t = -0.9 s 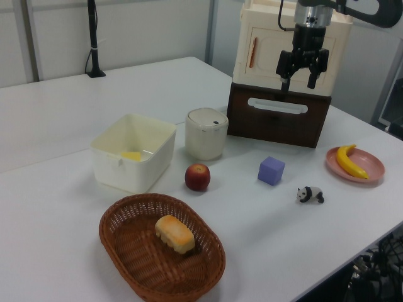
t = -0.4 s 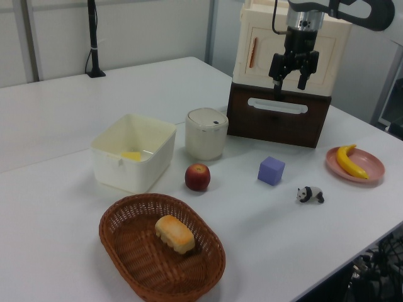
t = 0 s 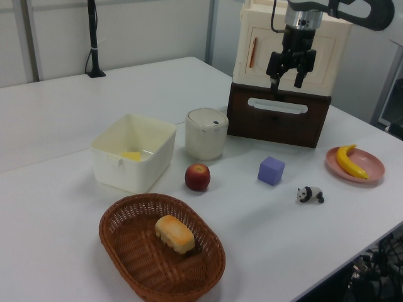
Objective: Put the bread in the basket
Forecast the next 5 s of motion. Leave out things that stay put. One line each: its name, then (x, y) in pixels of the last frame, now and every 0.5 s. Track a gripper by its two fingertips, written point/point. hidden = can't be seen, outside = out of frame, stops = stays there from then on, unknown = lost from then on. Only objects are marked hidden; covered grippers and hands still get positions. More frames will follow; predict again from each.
gripper: (296, 88)/(274, 92) (271, 120)/(251, 127) (275, 159)/(254, 166) (256, 197)/(239, 205) (243, 198)/(243, 198) (220, 174)/(220, 174) (190, 202)/(186, 204) (199, 205)/(175, 219) (207, 193)/(183, 207) (259, 130)/(235, 139) (283, 103)/(259, 110)

